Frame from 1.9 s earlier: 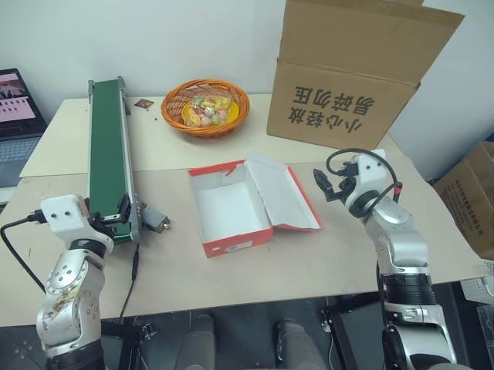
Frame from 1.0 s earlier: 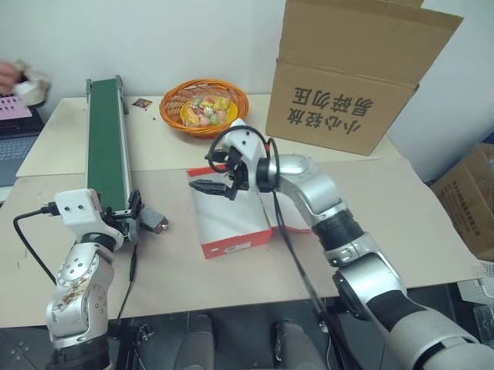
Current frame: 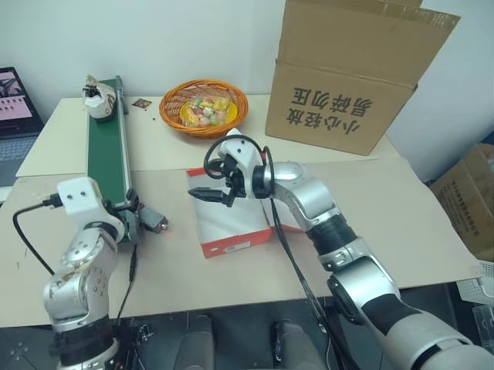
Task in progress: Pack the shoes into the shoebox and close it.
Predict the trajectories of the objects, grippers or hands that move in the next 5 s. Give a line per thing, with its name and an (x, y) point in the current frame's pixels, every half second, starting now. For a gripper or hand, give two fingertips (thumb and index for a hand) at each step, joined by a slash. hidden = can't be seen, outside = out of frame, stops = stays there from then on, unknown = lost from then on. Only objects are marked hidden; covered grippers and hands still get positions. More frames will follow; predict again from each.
white sneaker with brown marking: (100, 100) (99, 119) (99, 143) (99, 169) (103, 189) (140, 166) (185, 132) (194, 135) (217, 148) (225, 146) (228, 143)
left gripper: (93, 190)/(132, 188) (83, 199)/(122, 197) (82, 205)/(121, 203) (83, 210)/(122, 208) (92, 193)/(124, 196) (130, 167)/(158, 175) (175, 140)/(199, 151) (183, 143)/(205, 156) (206, 155)/(229, 168) (214, 155)/(236, 168) (217, 154)/(238, 166)
right gripper: (188, 191)/(205, 165) (188, 189)/(205, 166) (190, 191)/(208, 168) (192, 193)/(211, 170) (192, 191)/(210, 168) (200, 184)/(207, 162) (212, 177)/(204, 155) (229, 153)/(220, 129) (222, 149)/(216, 126) (221, 146)/(217, 127) (224, 147)/(225, 134)

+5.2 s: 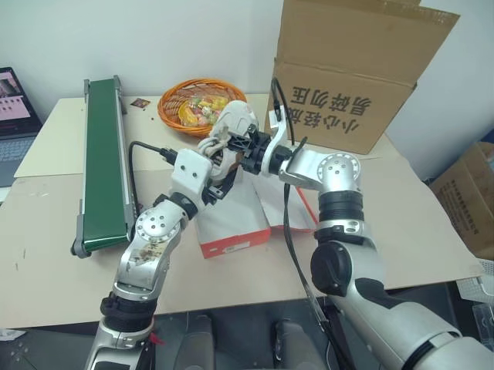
red shoebox with hinged lid: (247, 205) (247, 205) (252, 207) (258, 214) (255, 222) (253, 230) (259, 240) (272, 243) (279, 248) (289, 247) (287, 247)
white sneaker with brown marking: (229, 141) (239, 134) (261, 149) (266, 188) (260, 203) (255, 219) (256, 224) (268, 226) (271, 237) (278, 240) (275, 240)
left gripper: (218, 154)/(239, 166) (201, 149)/(233, 165) (194, 149)/(229, 165) (193, 148)/(228, 163) (194, 147)/(228, 162) (194, 147)/(229, 161) (197, 152)/(230, 170) (204, 185)/(228, 214) (204, 221)/(220, 258) (209, 219)/(224, 256) (202, 207)/(220, 240)
right gripper: (225, 148)/(228, 137) (233, 138)/(237, 130) (254, 149)/(257, 141) (255, 186)/(258, 180) (251, 200)/(254, 194) (247, 214)/(250, 208) (249, 218)/(252, 211) (259, 218)/(262, 211) (259, 228)/(262, 222) (262, 229)/(264, 222) (259, 202)/(265, 195)

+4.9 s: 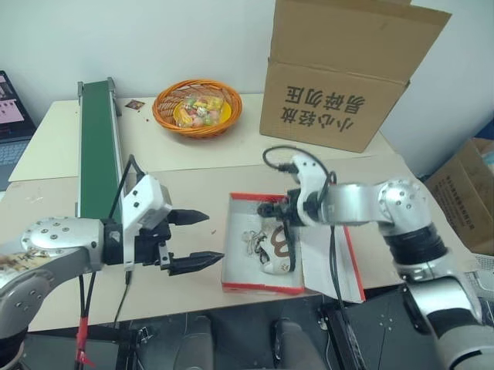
white sneaker with brown marking: hidden hidden (32, 57) (99, 80) (100, 98) (99, 115) (99, 137) (99, 163) (99, 192) (103, 204) (105, 204)
left gripper: (210, 217)/(225, 254) (169, 165)/(201, 182) (106, 159)/(145, 161) (78, 165)/(118, 162) (75, 173)/(115, 168) (88, 193)/(128, 191) (85, 194)/(126, 192) (81, 197)/(122, 195) (76, 205)/(117, 202) (74, 214)/(110, 211) (76, 214)/(106, 210)
right gripper: (257, 213)/(259, 206) (266, 157)/(291, 149) (229, 180)/(250, 159) (208, 196)/(225, 170) (213, 197)/(230, 173) (211, 202)/(230, 179) (216, 201)/(235, 179) (217, 199)/(236, 178) (216, 196)/(237, 175) (219, 186)/(242, 166) (219, 186)/(242, 166)
human hand: outside outside (37, 45)/(52, 56) (99, 66)/(111, 78) outside outside outside outside outside outside outside

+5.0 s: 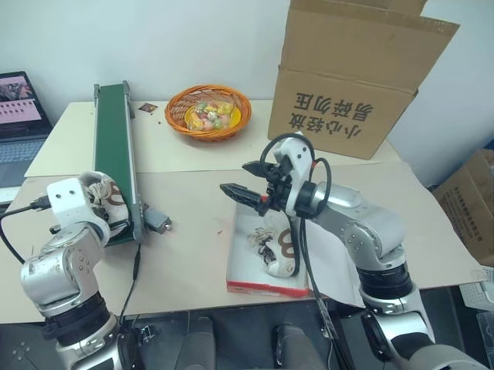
red shoebox with hinged lid: (290, 247) (290, 247) (290, 247) (290, 247) (290, 247) (290, 247) (290, 247) (287, 247) (284, 247) (286, 249) (305, 255)
white sneaker with brown marking: (278, 241) (278, 241) (278, 241) (278, 241) (278, 241) (278, 241) (278, 241) (275, 241) (273, 241) (275, 242) (293, 251)
white sneaker with brown marking: (105, 204) (109, 199) (153, 148) (191, 138) (208, 137) (209, 135) (225, 116) (237, 148) (249, 181) (256, 214) (281, 260)
left gripper: (76, 214)/(106, 210) (83, 206)/(110, 203) (135, 157)/(150, 157) (173, 147)/(187, 148) (191, 145)/(205, 146) (191, 144)/(205, 145) (194, 137)/(214, 143) (182, 166)/(197, 176) (171, 194)/(181, 209) (163, 221)/(168, 240) (169, 222)/(174, 242)
right gripper: (219, 186)/(242, 166) (216, 181)/(239, 162) (222, 175)/(237, 159) (240, 158)/(225, 139) (207, 140)/(194, 120) (210, 137)/(211, 127) (228, 121)/(230, 113) (239, 148)/(241, 140) (250, 176)/(253, 168) (254, 206)/(257, 198) (276, 252)/(278, 242)

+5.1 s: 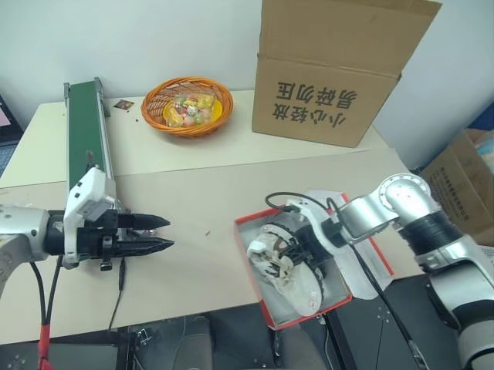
red shoebox with hinged lid: (309, 257) (291, 239) (290, 227) (290, 227) (290, 227) (290, 227) (290, 227) (291, 222) (293, 197) (274, 213) (255, 232)
white sneaker with brown marking: (297, 253) (280, 236) (280, 227) (280, 227) (280, 227) (280, 227) (280, 227) (279, 226) (276, 218) hidden hidden
white sneaker with brown marking: (286, 269) (259, 245) (263, 236) (262, 234) (262, 235) (262, 235) (262, 235) (263, 234) (264, 227) hidden hidden
left gripper: (171, 223)/(175, 243) (171, 218)/(176, 237) (172, 207)/(178, 225) (174, 204)/(180, 222) (183, 204)/(190, 222) (207, 224)/(214, 242) (210, 224)/(216, 242) (210, 220)/(217, 238) (212, 217)/(219, 235) (209, 215)/(216, 233) (203, 215)/(211, 233)
right gripper: (281, 261)/(282, 251) (254, 235)/(256, 225) (249, 232)/(253, 217) (239, 210)/(248, 202) (264, 184)/(272, 179) (333, 167)/(342, 163) (362, 255)/(371, 249) (328, 241)/(334, 233) (329, 200)/(337, 193) (289, 213)/(297, 206) (236, 237)/(243, 230)

